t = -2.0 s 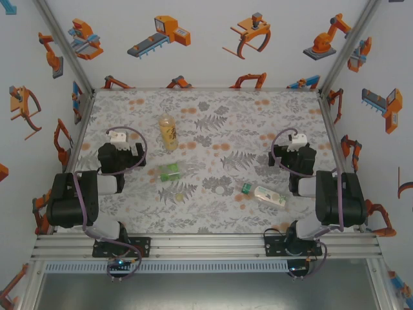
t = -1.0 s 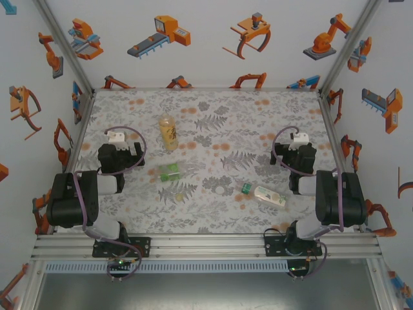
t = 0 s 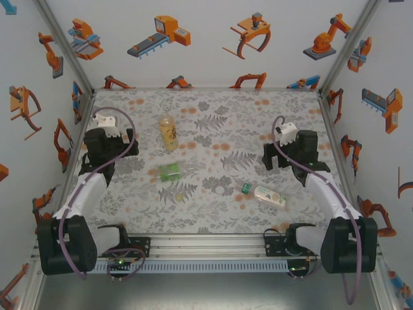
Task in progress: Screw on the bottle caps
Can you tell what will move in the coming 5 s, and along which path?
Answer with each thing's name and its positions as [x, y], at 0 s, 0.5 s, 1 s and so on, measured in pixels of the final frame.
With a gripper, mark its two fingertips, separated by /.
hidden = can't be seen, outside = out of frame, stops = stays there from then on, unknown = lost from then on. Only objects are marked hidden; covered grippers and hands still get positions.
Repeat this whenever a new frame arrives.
clear bottle with green neck band: [265, 195] [265, 195] [265, 195] [265, 195] [265, 195] [264, 194] [261, 189] [248, 172] [236, 149] [235, 128] [237, 120]
robot's left gripper: [114, 135]/[136, 134] [117, 146]/[139, 145] [117, 147]/[140, 146] [116, 149]/[139, 148] [116, 151]/[139, 149] [117, 151]/[140, 150] [125, 148]/[147, 148] [139, 127]/[156, 130] [166, 120]/[176, 133] [199, 121]/[204, 143] [232, 120]/[234, 146]
robot's right gripper: [263, 150]/[282, 143] [252, 182]/[265, 167] [255, 196]/[266, 178] [257, 203]/[265, 186] [255, 201]/[262, 187] [255, 198]/[259, 188] [251, 193]/[256, 183] [238, 176]/[245, 167] [228, 148]/[235, 140] [232, 126]/[236, 115] [235, 121]/[237, 110]

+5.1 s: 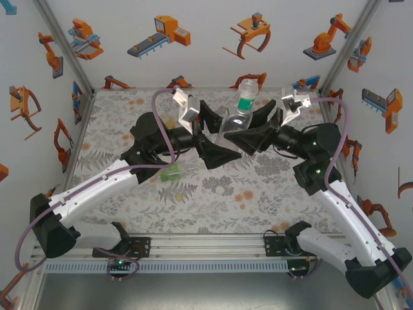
clear bottle with green neck band: [237, 119] [239, 118] [240, 118] [240, 119] [241, 119] [241, 120] [241, 122] [241, 123] [221, 127] [188, 132] [174, 139]
robot's left gripper: [235, 120]/[237, 146] [243, 127]/[243, 146] [243, 127]/[243, 143] [244, 129]/[244, 145] [245, 119]/[245, 140] [250, 123]/[250, 142] [252, 125]/[250, 143] [251, 128]/[250, 144] [228, 127]/[231, 141] [191, 131]/[198, 143] [176, 141]/[184, 152]
robot's right gripper: [235, 121]/[237, 109] [237, 121]/[239, 109] [239, 121]/[242, 106] [245, 108]/[248, 94] [246, 110]/[249, 96] [245, 111]/[249, 97] [245, 111]/[248, 98] [245, 112]/[248, 99] [244, 117]/[249, 101] [230, 127]/[237, 121] [223, 153]/[234, 154]

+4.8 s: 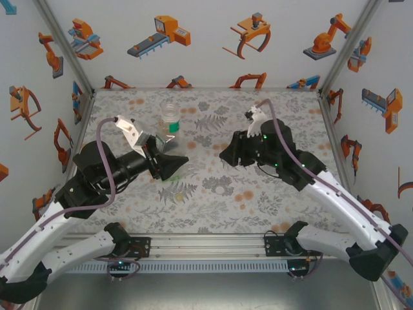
clear bottle with green neck band: [172, 136] [177, 144] [180, 147] [177, 147] [174, 147] [172, 147] [171, 147] [169, 147] [167, 148] stops
robot's left gripper: [176, 137]/[184, 148] [178, 146]/[187, 156] [181, 150]/[189, 159] [177, 149]/[186, 159] [175, 149]/[184, 158] [174, 149]/[182, 158] [173, 149]/[182, 158] [170, 148]/[179, 157] [168, 149]/[177, 158] stops
robot's right gripper: [223, 142]/[232, 141] [223, 166]/[233, 167] [218, 175]/[227, 175] [217, 174]/[226, 175] [216, 176]/[225, 176] [215, 177]/[225, 177] [213, 175]/[223, 175] [213, 177]/[223, 177] [213, 179]/[224, 179] [215, 179]/[220, 179] [210, 177]/[213, 178]

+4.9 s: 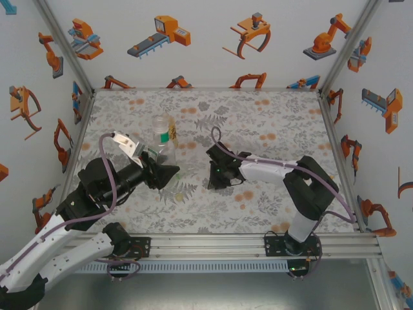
clear bottle with green neck band: [164, 147] [167, 145] [162, 145] [156, 146] [151, 147] [147, 149] stops
white bottle cap: [214, 189] [214, 186] [216, 185] [209, 189] [204, 195] [203, 196] [203, 196] [202, 196] [201, 195] [217, 193] [222, 192]
robot's left gripper: [165, 149]/[175, 157] [168, 149]/[177, 156] [165, 148]/[175, 155] [158, 149]/[168, 156] [153, 149]/[163, 156] [151, 152]/[161, 158] stops
robot's right gripper: [210, 178]/[214, 178] [215, 174]/[219, 177] [224, 177]/[229, 179] [210, 169]/[212, 171] [215, 170]/[219, 173] [200, 172]/[210, 173] [197, 183]/[208, 182] [197, 186]/[208, 185] [195, 186]/[203, 186] [211, 184]/[219, 184] [215, 178]/[226, 178]

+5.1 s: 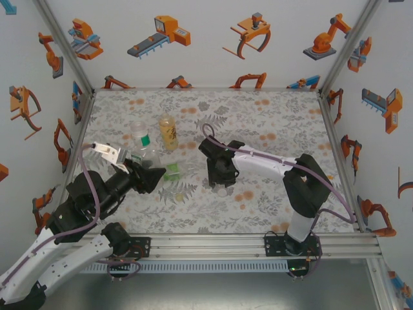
white bottle cap: [222, 192] [222, 192] [222, 192] [222, 192] [222, 193] [221, 201] [221, 205] stops
robot's right gripper: [214, 176]/[224, 176] [215, 180]/[226, 179] [216, 182]/[227, 181] [216, 181]/[227, 180] [216, 180]/[226, 180] [217, 183]/[226, 182] [216, 181]/[221, 181] [209, 188]/[218, 188] [209, 202]/[220, 202] stops

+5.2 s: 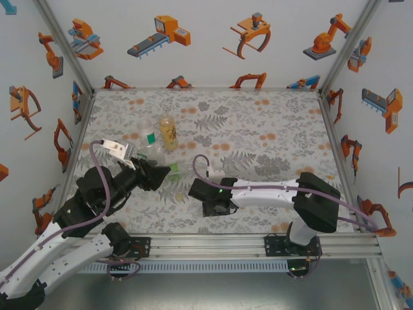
clear bottle with green neck band: [152, 149] [152, 149] [152, 149] [152, 149] [154, 148] [156, 147] [160, 146] [165, 146] [158, 148] [145, 151] [145, 152]
white bottle cap: [219, 208] [219, 208] [217, 209] hidden [208, 200] [209, 200] stops
robot's left gripper: [153, 153]/[164, 158] [153, 153]/[164, 157] [153, 153]/[164, 157] [153, 153]/[164, 157] [155, 152]/[166, 157] [156, 151]/[166, 155] [160, 151]/[171, 155] [165, 150]/[176, 154] [159, 154]/[170, 158] [145, 158]/[157, 160] [145, 158]/[157, 161]
robot's right gripper: [208, 202]/[219, 202] [208, 203]/[218, 202] [207, 203]/[217, 203] [213, 202]/[217, 202] [209, 189]/[213, 190] [209, 187]/[214, 190] [212, 184]/[222, 189] [224, 180]/[236, 182] [206, 186]/[218, 185] [204, 190]/[216, 188] [205, 190]/[216, 189]

